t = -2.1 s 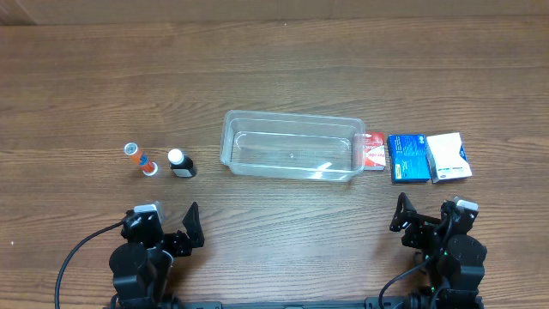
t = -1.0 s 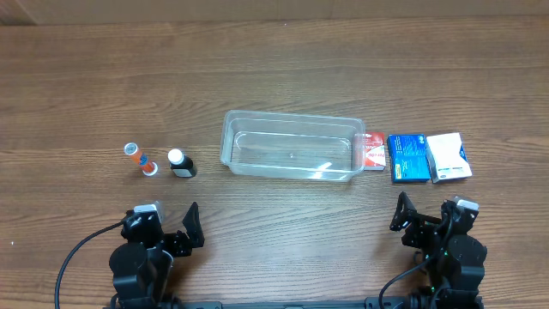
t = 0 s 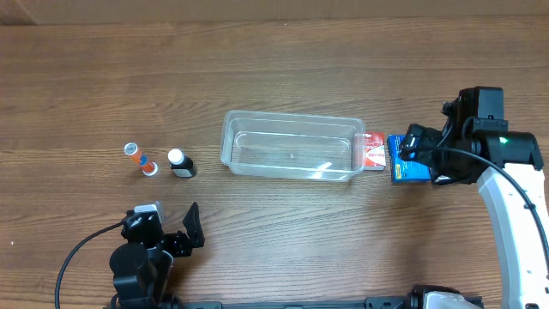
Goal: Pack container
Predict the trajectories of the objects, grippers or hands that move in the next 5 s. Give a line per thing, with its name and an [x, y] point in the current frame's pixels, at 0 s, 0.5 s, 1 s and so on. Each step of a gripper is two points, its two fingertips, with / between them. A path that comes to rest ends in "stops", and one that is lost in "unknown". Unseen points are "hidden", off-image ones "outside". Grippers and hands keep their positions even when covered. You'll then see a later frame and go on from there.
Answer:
white box: [449, 157] [449, 157] [449, 157] [449, 157] [449, 157] [451, 152] [438, 128] [344, 119] [341, 139] [338, 149] [335, 150]
robot's right gripper: [401, 147]/[442, 163] [394, 130]/[431, 149] [399, 126]/[437, 146] [401, 122]/[440, 141] [439, 149]/[483, 155] [426, 154]/[465, 153] [449, 102]/[477, 110] [321, 123]/[349, 128] [323, 144]/[349, 147] [323, 142]/[355, 139] [388, 113]/[428, 124]

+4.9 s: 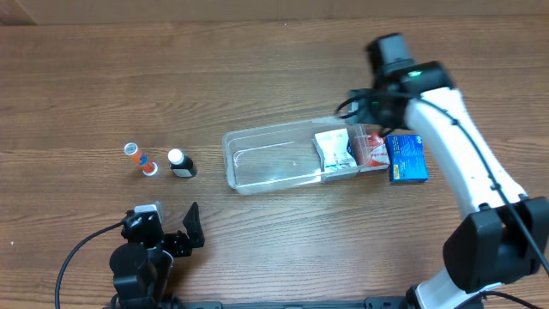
clear plastic container: [294, 154] [294, 154] [294, 154] [293, 156] [292, 156] [289, 156] [287, 155] [281, 157] [274, 158] [267, 160] [266, 160]
white box: [335, 150] [335, 150] [335, 151] [335, 151] [334, 152] [332, 152] [329, 152] [323, 153] [316, 155] [309, 156] [308, 156]
blue box: [407, 158] [407, 158] [376, 155] [326, 150] [294, 149] [288, 155] [282, 160] [276, 163] [269, 164] [262, 165] [261, 166]
red medicine box: [373, 150] [373, 150] hidden hidden hidden hidden [373, 152] [375, 154] [378, 157] [381, 160] [329, 118]
robot's right gripper: [354, 115]/[393, 118] [395, 152]/[432, 160] [393, 164]/[423, 168] [351, 117]/[382, 115] [284, 155]/[315, 152] [304, 126]/[344, 128] [372, 131]/[409, 141] [360, 133]/[401, 135] [356, 150]/[389, 151] [363, 158]/[390, 160] [290, 118]/[320, 113]

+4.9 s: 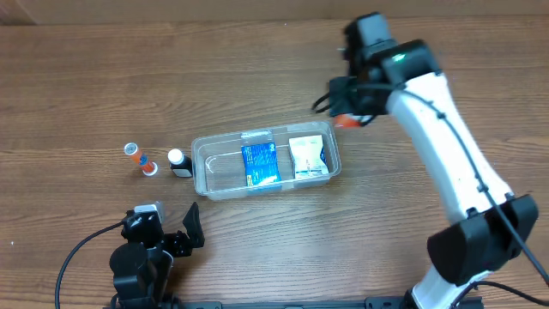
clear plastic container: [266, 160] [266, 160] [266, 160] [266, 160] [283, 158] [300, 156] [306, 155] [305, 154] [314, 151] [323, 148] [324, 148]
white box: [308, 156] [308, 156] [308, 156] [308, 156] [324, 156] [340, 155] [345, 154] [344, 154] [351, 149] [357, 144] [359, 143]
blue box: [261, 166] [261, 166] [261, 166] [261, 166] [276, 162] [292, 161] [298, 160] [298, 160] [307, 157] [314, 154] [318, 153]
red medicine box: [349, 110] [250, 152] [231, 168] [225, 172] [241, 167] [255, 163] [261, 161] [262, 161] [271, 160] [280, 159] [285, 158]
robot's right gripper: [328, 107]/[358, 105] [232, 150]/[260, 139] [215, 171]/[244, 157] [250, 143]/[278, 137] [333, 152]/[340, 152] [329, 145]/[343, 144] [265, 173]/[265, 173] [245, 170]/[245, 170] [283, 158]/[283, 158] [274, 160]/[274, 160] [267, 164]/[267, 164]

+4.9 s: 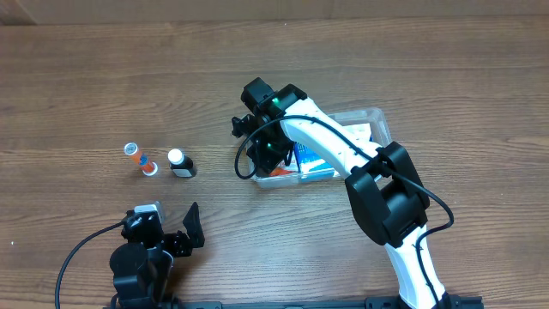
clear plastic container: [321, 149] [335, 146] [332, 142] stops
white box: [356, 144] [371, 140] stops
blue box: [313, 154] [339, 148] [336, 144] stops
red medicine box: [280, 159] [307, 154] [304, 146] stops
orange tube: [141, 160] [141, 160] [141, 160] [141, 160] [141, 160] [141, 160] [141, 160] [141, 160] [141, 160] [141, 160] [182, 151]
robot's left gripper: [154, 211]/[194, 205] [154, 211]/[194, 205] [154, 211]/[194, 205] [154, 211]/[194, 205] [154, 211]/[194, 205] [148, 191]/[187, 184] [121, 79]/[162, 56] [125, 143]/[161, 120] [115, 162]/[142, 144] [124, 161]/[145, 148] [132, 158]/[140, 154]
robot's right gripper: [265, 166]/[265, 166] [288, 154]/[291, 151] [262, 104]/[283, 95] [472, 60]/[509, 86] [495, 60]/[530, 89] stops

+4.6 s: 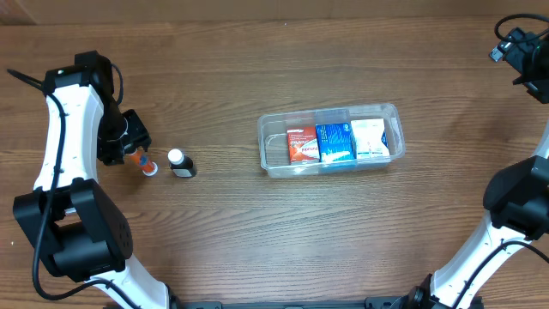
orange tube: [141, 160] [192, 148] [244, 137] [284, 128] [280, 129] stops
dark bottle with white cap: [181, 164] hidden hidden hidden hidden hidden [181, 164] [181, 164] [181, 164] [176, 137] hidden
robot's left gripper: [126, 163]/[145, 151] [130, 152]/[139, 147] [256, 75]/[267, 76] [268, 121]/[277, 124] [274, 122]/[282, 125] [257, 105]/[292, 114] [143, 125]/[184, 117] [160, 157]/[192, 154] [169, 162]/[192, 160] [172, 162]/[183, 161] [253, 115]/[265, 117]

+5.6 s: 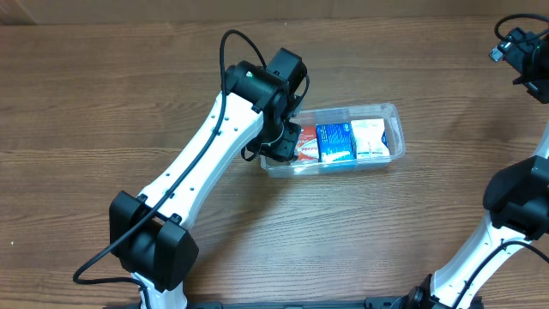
robot's left gripper: [271, 152]/[282, 155] [266, 155]/[277, 158] [266, 150]/[279, 153] [181, 123]/[217, 120] [124, 128]/[178, 116] [77, 54]/[142, 42] [76, 122]/[142, 114] [124, 184]/[176, 180] [143, 195]/[188, 191] stops

